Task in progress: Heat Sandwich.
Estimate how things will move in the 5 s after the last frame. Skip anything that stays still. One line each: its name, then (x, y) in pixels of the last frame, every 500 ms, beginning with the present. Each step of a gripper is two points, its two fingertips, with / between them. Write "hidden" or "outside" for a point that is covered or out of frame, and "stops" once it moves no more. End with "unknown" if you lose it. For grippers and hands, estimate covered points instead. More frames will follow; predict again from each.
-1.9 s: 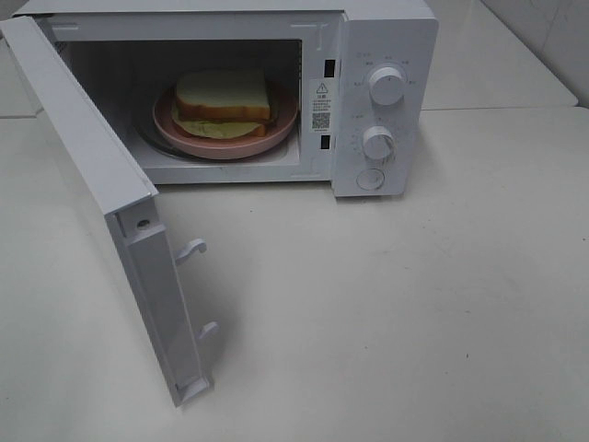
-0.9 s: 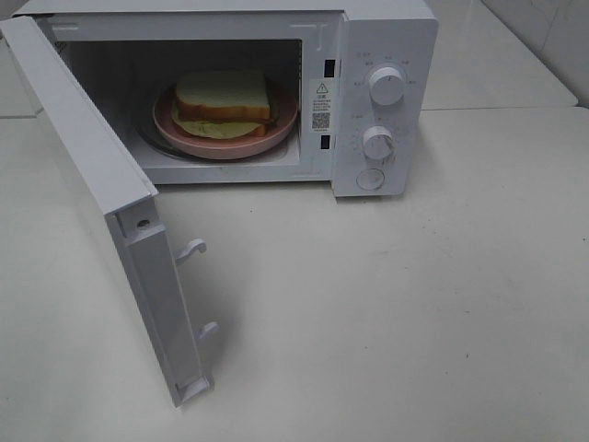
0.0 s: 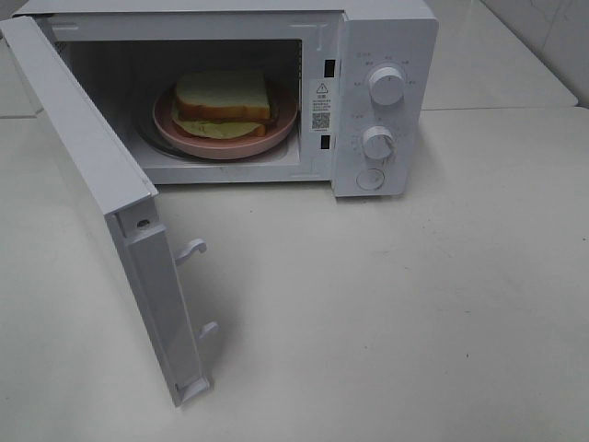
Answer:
microwave door: (106, 198) (106, 198) (106, 198) (106, 198) (106, 198) (124, 187) (143, 177) (186, 129) (188, 115) (187, 110) (187, 110)
left gripper: outside outside outside outside outside outside (82, 165)/(77, 158) (158, 130)/(153, 123) (237, 120)/(233, 113) (289, 117)/(284, 111) (294, 114)/(289, 108)

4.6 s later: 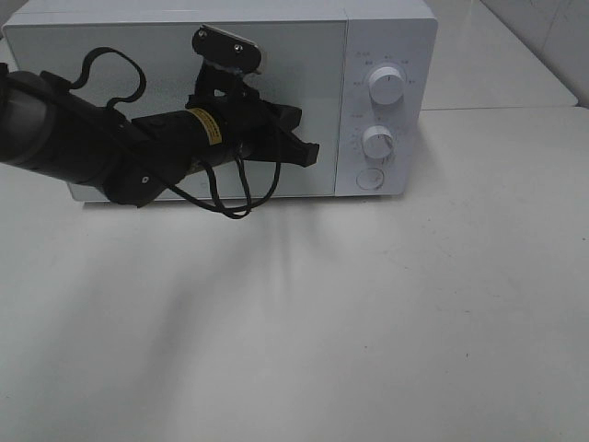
left gripper: (300, 116)/(295, 110) (292, 113)/(287, 108) (292, 130)/(268, 124) (248, 220)/(144, 193) (144, 282)/(39, 259) outside outside outside outside outside outside

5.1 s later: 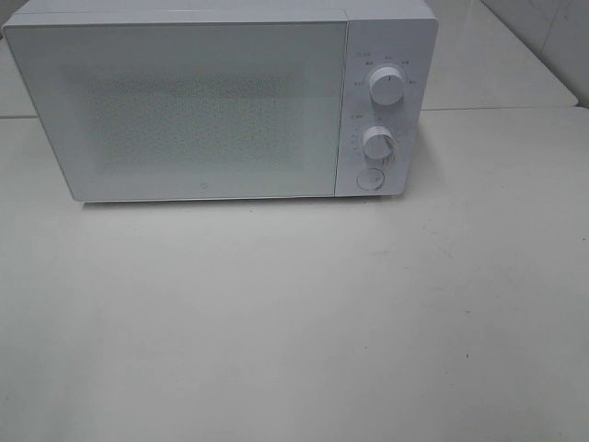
right gripper: outside outside outside outside (553, 107)/(587, 107) (510, 111)/(563, 111) (457, 117)/(530, 116) (412, 133)/(496, 131) (378, 163)/(458, 161) (361, 162)/(433, 160) (353, 148)/(420, 146)

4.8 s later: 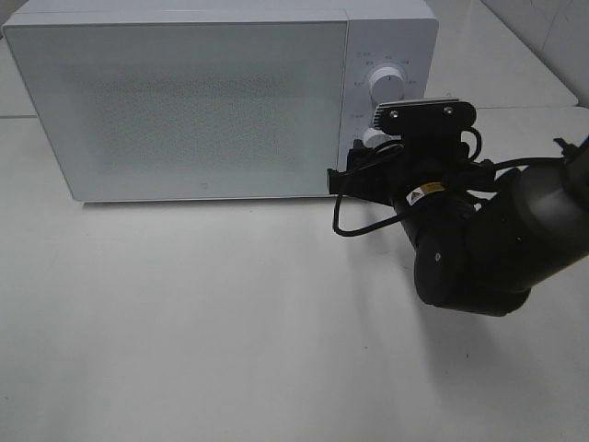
right gripper: (356, 147)/(423, 146) (349, 149)/(415, 147) (342, 151)/(407, 149) (343, 147)/(408, 145) (351, 145)/(403, 144) (356, 145)/(398, 144) (360, 143)/(394, 145) (364, 136)/(391, 150) (372, 129)/(383, 157) (378, 127)/(376, 159) (382, 126)/(371, 161)

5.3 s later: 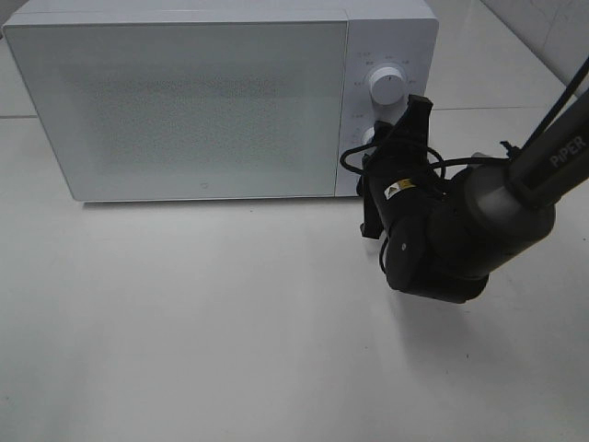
right gripper: (380, 124)/(370, 167) (390, 130)/(381, 193) (386, 132)/(391, 199) (375, 137)/(419, 195) (362, 208)/(445, 210) (412, 221)/(520, 197) (528, 222)/(580, 208) outside outside outside outside

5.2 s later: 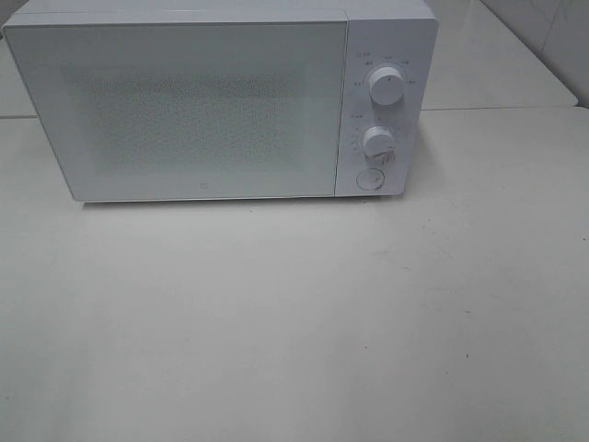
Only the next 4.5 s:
right gripper: outside outside outside outside (580, 85)/(587, 87) (547, 126)/(555, 127) (509, 164)/(517, 164) (452, 185)/(460, 185) (394, 199)/(401, 199) (377, 211)/(385, 211)

